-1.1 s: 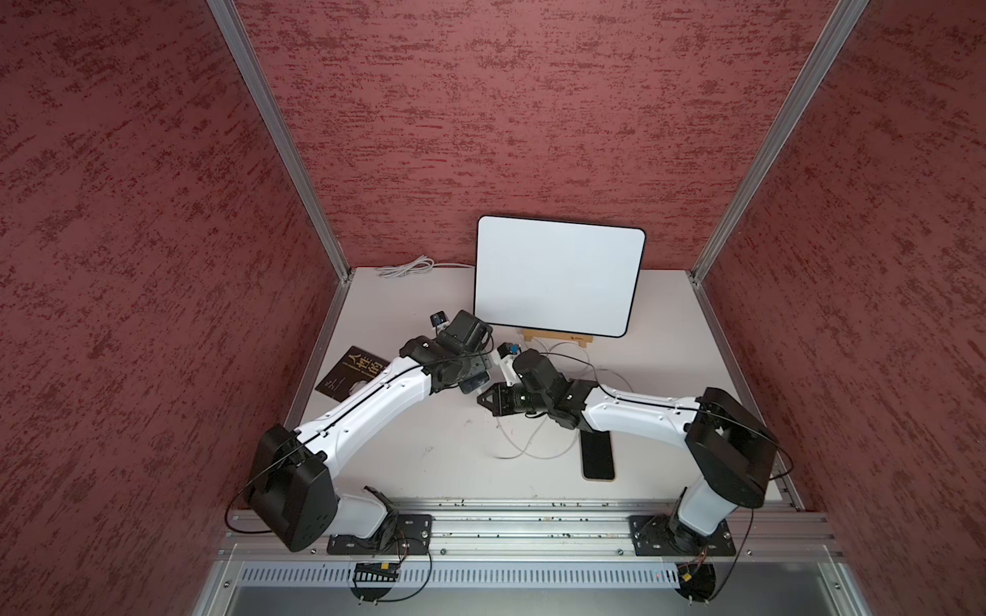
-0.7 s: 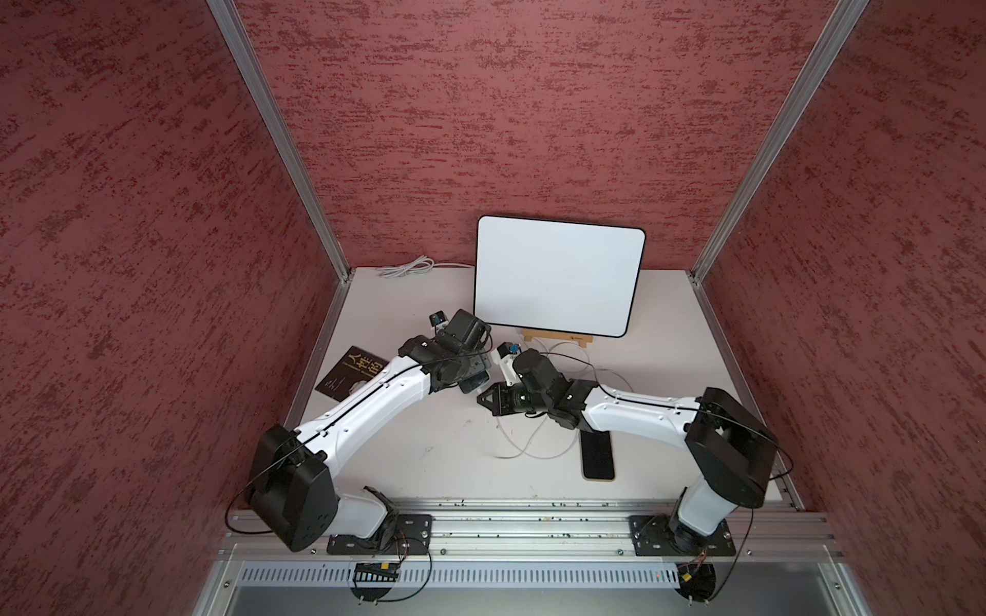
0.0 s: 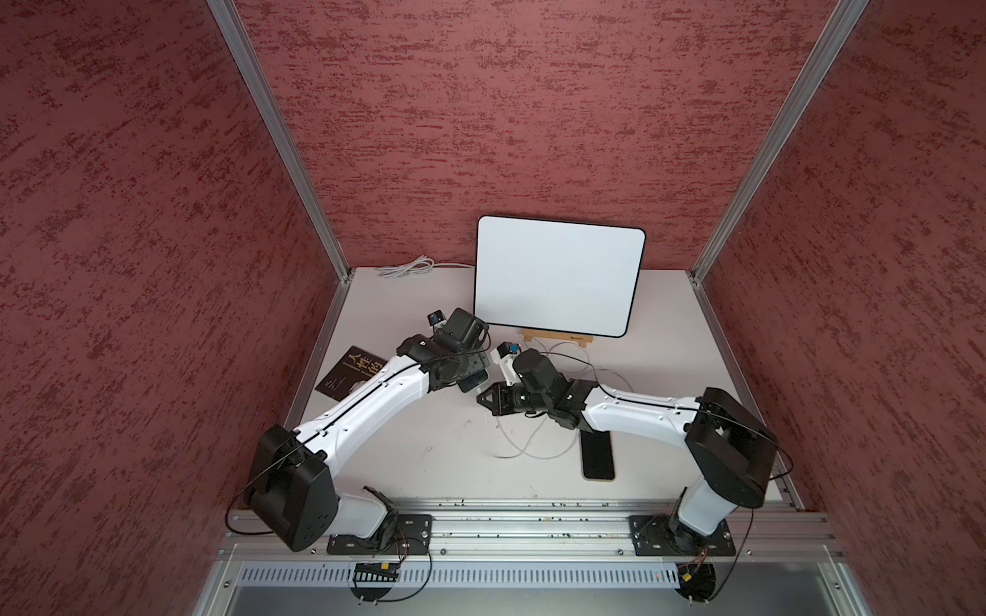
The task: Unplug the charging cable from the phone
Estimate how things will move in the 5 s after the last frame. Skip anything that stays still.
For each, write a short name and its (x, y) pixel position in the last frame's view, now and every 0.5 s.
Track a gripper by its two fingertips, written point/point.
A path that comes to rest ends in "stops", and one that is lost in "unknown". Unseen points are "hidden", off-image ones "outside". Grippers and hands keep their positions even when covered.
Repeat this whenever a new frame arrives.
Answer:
black phone with gray case: (465, 368) (462, 365) (456, 365) (447, 376) (447, 382) (450, 385) (457, 389) (461, 393) (468, 405) (473, 420) (475, 424)
white charging cable: (544, 411) (544, 411) (544, 411) (543, 405) (555, 397) (561, 399) stops
robot's left gripper: (448, 370)/(478, 356) (445, 368)/(475, 354) (439, 367)/(468, 352) (431, 379)/(461, 364) (431, 386)/(461, 371) (435, 388)/(464, 374) (445, 396)/(475, 383) (448, 397)/(477, 384) (455, 410)/(485, 403) (458, 424)/(489, 424) (460, 428)/(491, 429)
robot's right gripper: (478, 399)/(479, 399) (479, 400)/(480, 400) (482, 401)/(484, 401) (519, 344)/(521, 344) (600, 337)/(602, 338) (622, 351)/(624, 353) (635, 359)/(637, 360) (618, 338)/(640, 358) (622, 344)/(644, 365) (616, 358)/(641, 376) (615, 366)/(639, 385)

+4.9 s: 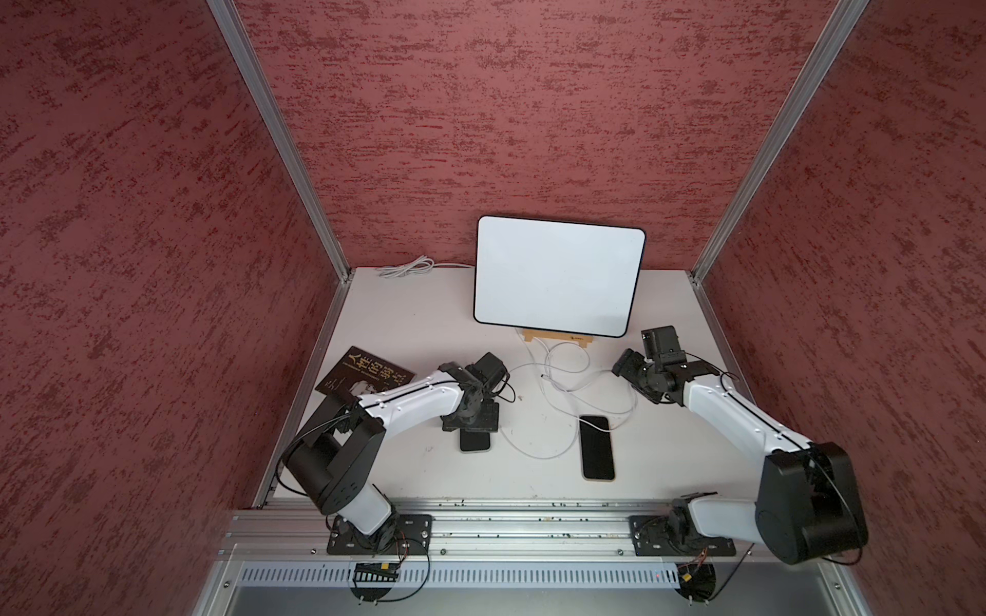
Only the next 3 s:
robot's left gripper: (459, 425)/(490, 426) (456, 433)/(493, 434) (451, 408)/(489, 403) (389, 348)/(426, 336) (368, 351)/(405, 341) (376, 343)/(413, 337) (381, 343)/(418, 339)
robot's right gripper: (615, 366)/(640, 385) (614, 366)/(640, 386) (621, 357)/(654, 379) (651, 341)/(690, 357) (653, 346)/(693, 360) (646, 350)/(685, 360) (634, 344)/(673, 349)

